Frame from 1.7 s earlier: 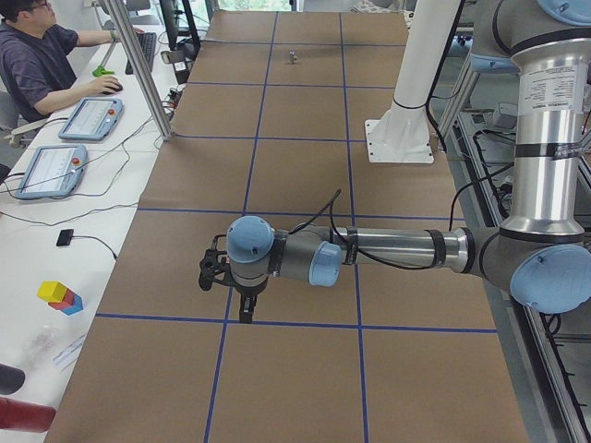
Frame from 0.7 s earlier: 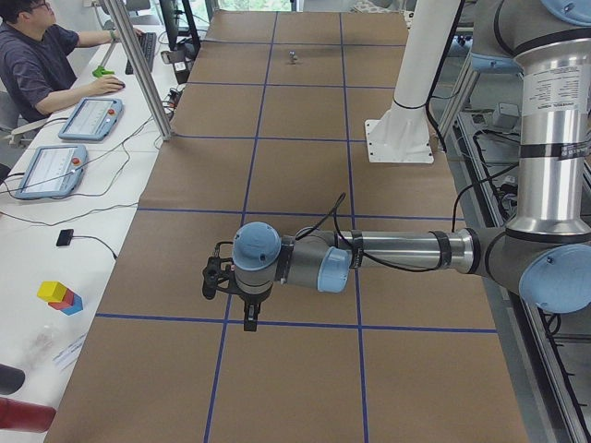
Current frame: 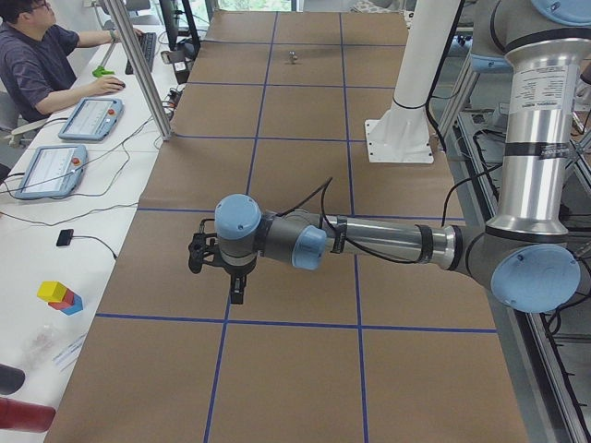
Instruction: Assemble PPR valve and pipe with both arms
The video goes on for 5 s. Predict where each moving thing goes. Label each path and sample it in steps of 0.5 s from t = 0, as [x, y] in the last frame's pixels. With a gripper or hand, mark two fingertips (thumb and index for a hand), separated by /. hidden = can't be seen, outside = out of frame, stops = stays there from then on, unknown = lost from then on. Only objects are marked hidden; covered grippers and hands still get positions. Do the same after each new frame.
hand on the right: [135, 36]/[142, 33] [133, 35]/[141, 31] [130, 32]/[136, 28] [122, 27]/[127, 22] [131, 34]/[141, 31] [139, 40]/[151, 38] [139, 40]/[151, 38] [139, 40]/[151, 38] [139, 40]/[151, 39] [132, 43]/[141, 42] [125, 46]/[132, 45]
robot's left gripper: [239, 295]/[243, 263] [251, 253]/[252, 227] [257, 228]/[265, 207] [258, 235]/[273, 218] [257, 242]/[272, 225] [255, 243]/[270, 226] [258, 244]/[272, 226] [264, 245]/[277, 226] [267, 245]/[276, 233] [268, 244]/[275, 234] [270, 238]/[276, 229]

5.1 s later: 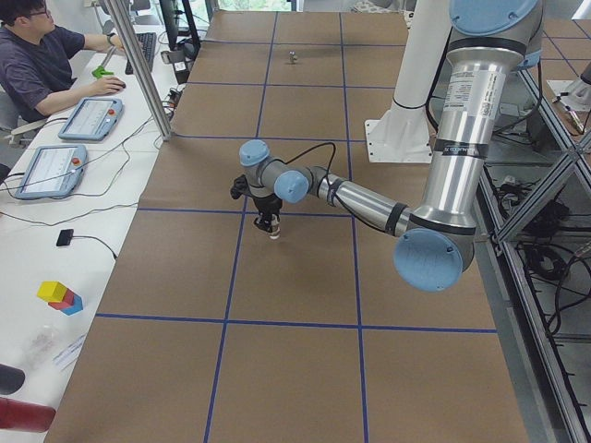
white PPR valve: [273, 227] [274, 176] [274, 126] [265, 113] [266, 120] [266, 126] stops
hand on the right: [123, 47]/[129, 46] [123, 47]/[129, 46] [123, 47]/[129, 46] [120, 45]/[127, 43] [110, 36]/[114, 31] [100, 27]/[102, 20] outside outside outside outside outside
robot's left gripper: [270, 232]/[276, 222] [265, 177]/[268, 167] [274, 129]/[274, 121] [264, 116]/[263, 109] [265, 124]/[265, 117] [266, 129]/[266, 122] [267, 131]/[266, 124] [268, 132]/[268, 126] [268, 132]/[268, 125] [268, 135]/[268, 121] [265, 130]/[266, 115]

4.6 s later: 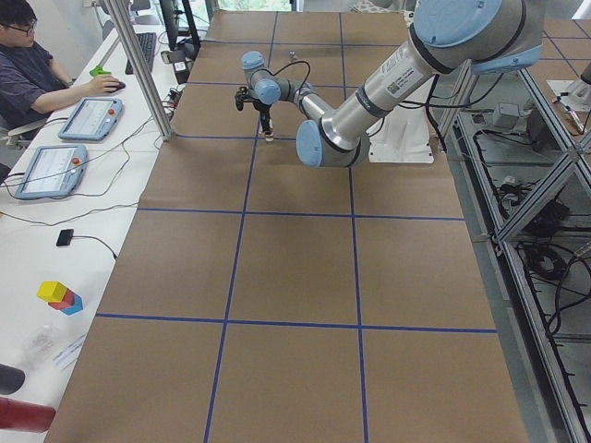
robot's left gripper: [268, 135]/[268, 120] [263, 128]/[264, 113] [258, 129]/[260, 113] [256, 130]/[258, 114] [256, 131]/[258, 115] [256, 131]/[258, 115] [255, 131]/[257, 116] stops
robot's right gripper: [292, 4]/outside [292, 6]/outside [292, 21]/[291, 14] [289, 40]/[288, 33] [287, 53]/[287, 45] [288, 57]/[289, 50] [291, 61]/[290, 53] stops

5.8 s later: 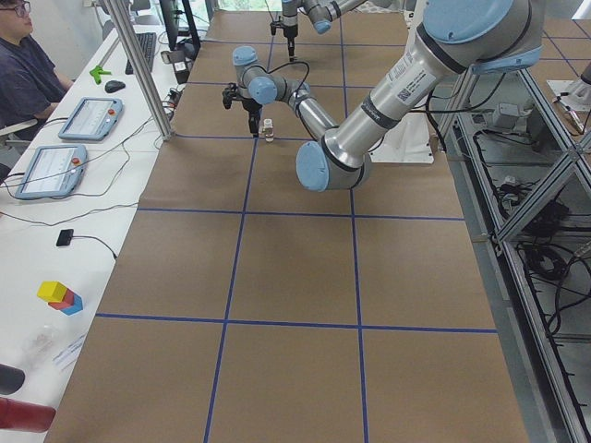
small metal pipe fitting: [293, 57] [293, 57] [293, 57] [293, 57] [293, 57] [293, 57] [293, 57] [291, 56] [286, 53] [277, 57] [268, 60]
robot's left gripper: [256, 137]/[258, 121] [256, 137]/[258, 121] [257, 138]/[258, 123] [257, 138]/[259, 123] [257, 138]/[259, 123] [257, 138]/[259, 123] [257, 139]/[259, 123] [257, 138]/[259, 123] [256, 138]/[258, 123] [252, 144]/[256, 128] [242, 164]/[250, 148]
robot's right gripper: [292, 62]/[292, 57] [292, 62]/[292, 58] [292, 62]/[291, 58] [292, 62]/[292, 59] [292, 61]/[292, 59] [292, 61]/[292, 59] [292, 62]/[292, 59] [292, 60]/[292, 58] [285, 55]/[286, 52] [273, 51]/[274, 49] [264, 52]/[265, 49]

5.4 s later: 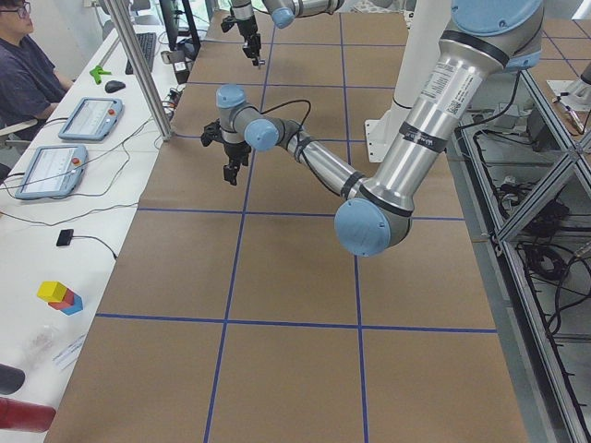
small metal pipe fitting: [260, 64] [261, 83] [262, 97] [263, 104] [264, 111] [265, 114] stops
robot's left gripper: [235, 184]/[245, 166] [231, 193]/[243, 175] [231, 194]/[243, 176] [232, 196]/[243, 178] stops
robot's right gripper: [257, 66]/[259, 63] [254, 88]/[257, 85] [260, 102]/[263, 98] [264, 109]/[267, 106] [262, 114]/[265, 111] [263, 116]/[266, 113] stops

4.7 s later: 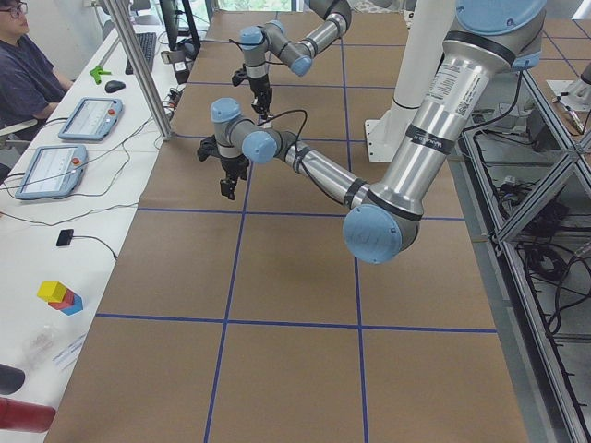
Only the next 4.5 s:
robot's left gripper: [232, 199]/[244, 181] [232, 199]/[244, 181] [232, 199]/[244, 181] [232, 199]/[244, 181] [232, 199]/[244, 181] [232, 199]/[244, 181] [232, 199]/[244, 181] [228, 201]/[239, 182] [229, 223]/[241, 202] [228, 251]/[241, 228]
robot's right gripper: [265, 120]/[268, 116] [265, 120]/[268, 116] [265, 120]/[268, 116] [264, 121]/[267, 118] [264, 122]/[266, 119] [261, 123]/[269, 114] [257, 118]/[266, 107] [257, 85]/[265, 76] [263, 47]/[264, 37] [271, 18]/[270, 10]

